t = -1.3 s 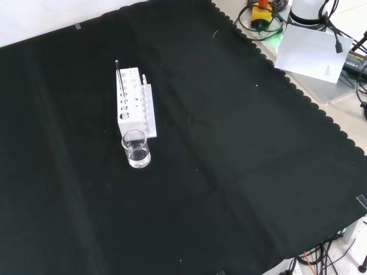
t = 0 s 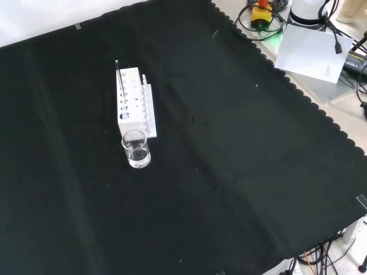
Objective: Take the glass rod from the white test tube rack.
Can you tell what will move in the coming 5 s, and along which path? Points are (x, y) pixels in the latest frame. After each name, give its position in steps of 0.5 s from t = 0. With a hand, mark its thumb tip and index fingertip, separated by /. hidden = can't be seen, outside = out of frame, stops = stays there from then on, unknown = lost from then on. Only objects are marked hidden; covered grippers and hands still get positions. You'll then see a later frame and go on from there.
white and black robot hand: outside outside outside outside (152, 11)/(104, 2) (136, 19)/(89, 7) (135, 29)/(91, 19) (139, 45)/(96, 38) (137, 55)/(96, 51) (132, 67)/(96, 68) (127, 64)/(92, 64)

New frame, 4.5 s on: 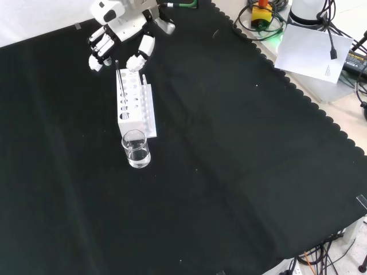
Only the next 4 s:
thin glass rod: (123, 91) (123, 91) (123, 91) (124, 91) (125, 91) (126, 92) (126, 89) (126, 80) (126, 70)
white and black robot hand: (132, 67)/(96, 68) (127, 64)/(92, 64) (129, 65)/(96, 66) (132, 68)/(107, 69) (133, 72)/(114, 74) (132, 73)/(118, 75) (131, 65)/(121, 66) (130, 53)/(120, 55) (131, 42)/(121, 43)

